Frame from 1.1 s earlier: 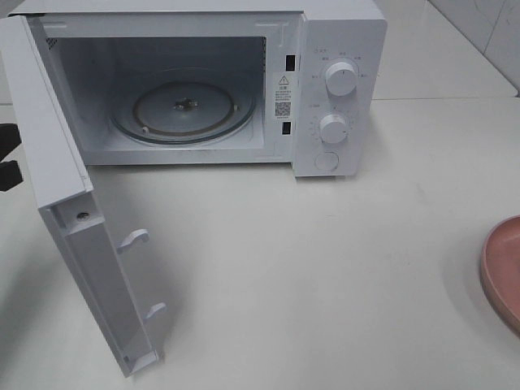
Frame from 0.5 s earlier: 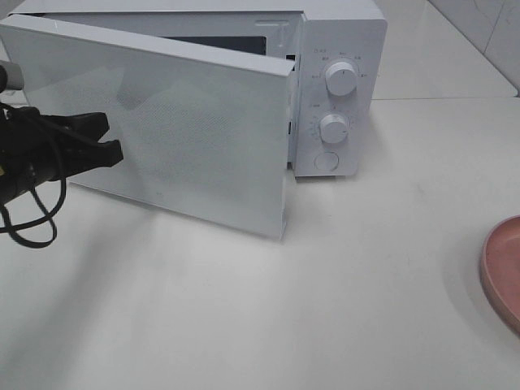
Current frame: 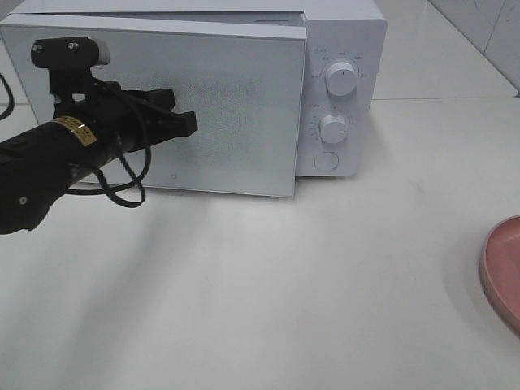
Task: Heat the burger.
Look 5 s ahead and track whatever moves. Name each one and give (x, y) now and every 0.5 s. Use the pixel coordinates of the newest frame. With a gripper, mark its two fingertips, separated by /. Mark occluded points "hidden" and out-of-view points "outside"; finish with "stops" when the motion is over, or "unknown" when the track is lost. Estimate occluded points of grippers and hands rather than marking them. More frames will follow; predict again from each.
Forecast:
black robot gripper: (173, 98)/(195, 123) (225, 86)/(250, 114) (252, 77)/(277, 106) (267, 98)/(288, 120) (262, 143)/(269, 167) (207, 184)/(200, 228) outside outside outside outside outside

